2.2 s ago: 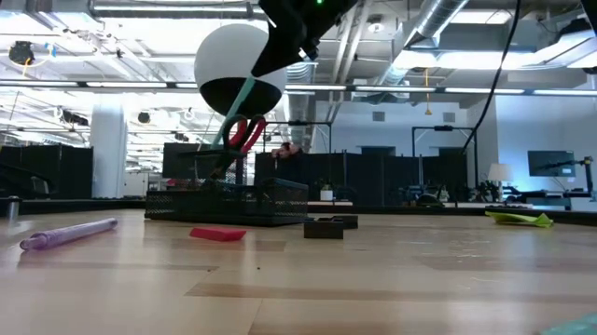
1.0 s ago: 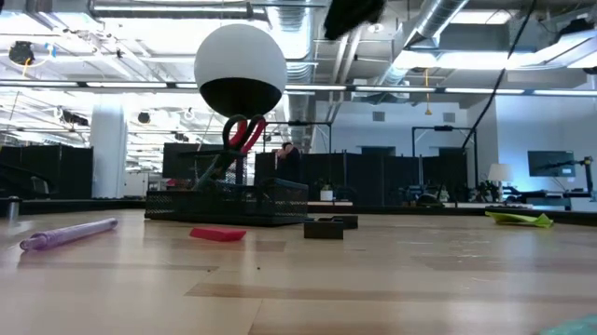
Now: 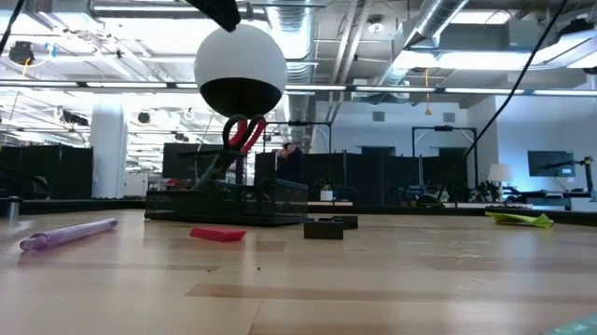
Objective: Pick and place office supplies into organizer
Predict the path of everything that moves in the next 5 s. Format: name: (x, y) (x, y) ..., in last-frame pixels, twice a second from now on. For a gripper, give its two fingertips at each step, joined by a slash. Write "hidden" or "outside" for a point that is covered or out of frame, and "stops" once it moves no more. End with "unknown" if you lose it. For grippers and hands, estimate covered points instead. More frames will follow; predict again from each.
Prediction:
purple pen: (71, 234) (71, 234) (71, 234) (71, 234) (71, 234) (90, 235) (111, 235) (138, 234) (166, 233) (190, 232) (193, 198)
red eraser: (217, 234) (217, 234) (217, 234) (217, 234) (217, 234) (217, 234) (218, 233) (220, 233) (222, 233) (228, 232) (239, 231)
robot's left gripper: (231, 31)/(235, 25) (252, 52)/(243, 41) (201, 132)/(188, 119) (155, 154)/(134, 145) (143, 211)/(113, 210) (135, 213)/(102, 210) (156, 208)/(119, 211) (165, 213)/(129, 218) (153, 238)/(128, 241) (167, 231)/(165, 231) (182, 213)/(181, 213)
robot's right gripper: outside outside outside outside outside/(341, 8) (335, 16)/(337, 24) (338, 20)/(340, 27) (338, 20)/(340, 27) (343, 24)/(344, 30) (347, 28)/(348, 33) (352, 31)/(352, 36)

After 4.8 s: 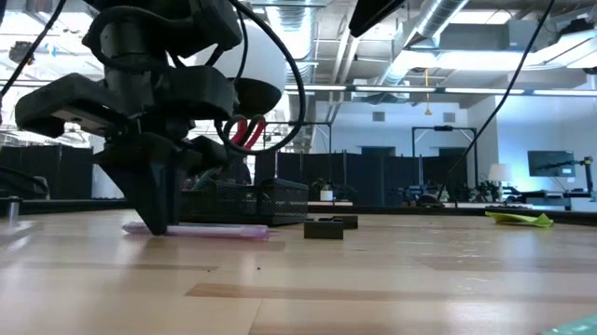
purple pen: (198, 231) (185, 149) (194, 95) (166, 152) (137, 208) stops
robot's left gripper: (173, 229)/(171, 229) (159, 151)/(158, 151) (167, 87)/(167, 88) (179, 107)/(179, 107) (178, 106)/(178, 106) (179, 72)/(179, 72) (166, 72)/(166, 72) (173, 111)/(173, 111) (162, 161)/(162, 161) (163, 168)/(166, 168) (159, 165)/(168, 165)
robot's right gripper: (352, 31)/(352, 36) (355, 33)/(355, 38) (355, 34)/(355, 38) (364, 40)/(363, 44) (380, 85)/(380, 86) (416, 98)/(418, 95) (438, 66)/(443, 66) (443, 107)/(449, 106) (420, 117)/(427, 115) (401, 124)/(408, 124) (396, 120)/(402, 120)

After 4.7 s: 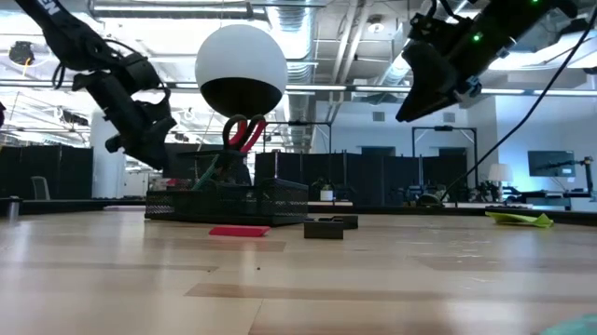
purple pen: (137, 208) (137, 208) (137, 208) (137, 208) (137, 208) (137, 208) (137, 208) (137, 208) (137, 208) (153, 208) hidden
robot's left gripper: (161, 166)/(168, 165) (149, 178)/(158, 179) (150, 193)/(157, 195) (151, 192)/(158, 194) (152, 197)/(159, 197) (161, 206)/(169, 205) (168, 200)/(171, 200) (152, 201)/(158, 204) (146, 206)/(153, 208) (166, 208)/(168, 208) (163, 207)/(164, 207)

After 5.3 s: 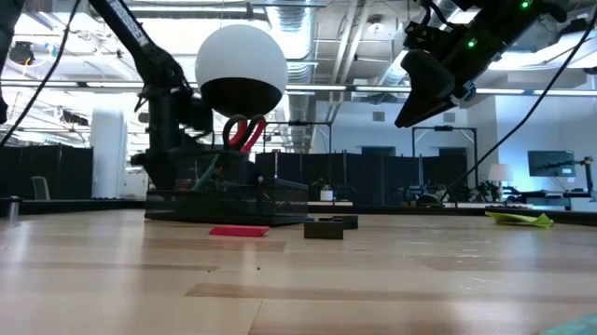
purple pen: hidden (147, 149) (188, 105) (209, 107) (210, 144) (204, 177) stops
robot's left gripper: (164, 199)/(166, 199) (159, 151)/(160, 151) (194, 100)/(195, 98) (215, 93)/(216, 92) (223, 128)/(224, 128) (224, 137)/(227, 135) (215, 61)/(218, 55) outside outside outside outside
robot's right gripper: (395, 126)/(400, 126) (395, 125)/(400, 125) (391, 123)/(397, 123) (391, 123)/(397, 123) (391, 123)/(397, 123) (392, 124)/(397, 125) (481, 78)/(465, 85) outside outside outside outside

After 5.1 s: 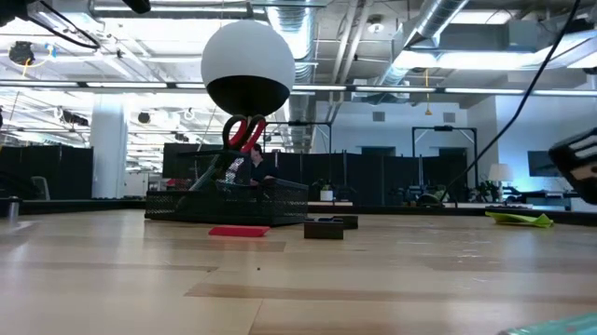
green pencil: (573, 328) (573, 328) (573, 328) (555, 323) (508, 307) (416, 224) (394, 215) (393, 230) (392, 245) stops
robot's right gripper: outside outside outside outside outside (509, 209)/(507, 209) (349, 116)/(349, 116) (427, 129)/(415, 134) (410, 194)/(406, 194) (445, 257)/(441, 254) (457, 289)/(452, 283)

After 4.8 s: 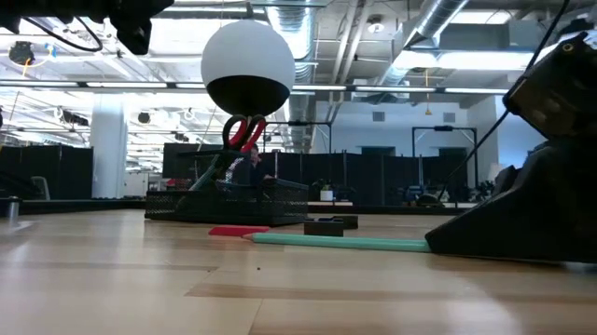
green pencil: (392, 245) (392, 245) (396, 244) (321, 94) (298, 34) (257, 93) (237, 113) (229, 119) (229, 138) (229, 145) (229, 145)
robot's left gripper: outside (172, 2)/outside (172, 2)/outside outside outside (172, 9)/outside (167, 9)/outside (167, 12)/outside (165, 21)/(153, 5) (165, 25)/(153, 9) (164, 34)/(153, 18)
robot's right gripper: (460, 296)/(456, 291) (434, 285)/(433, 281) (427, 272)/(426, 270) (345, 96)/(345, 97) (309, 32)/(309, 33) (262, 79)/(262, 79) (232, 96)/(232, 96) (222, 79)/(225, 81) (250, 69)/(254, 75) outside (574, 13)/(581, 20)

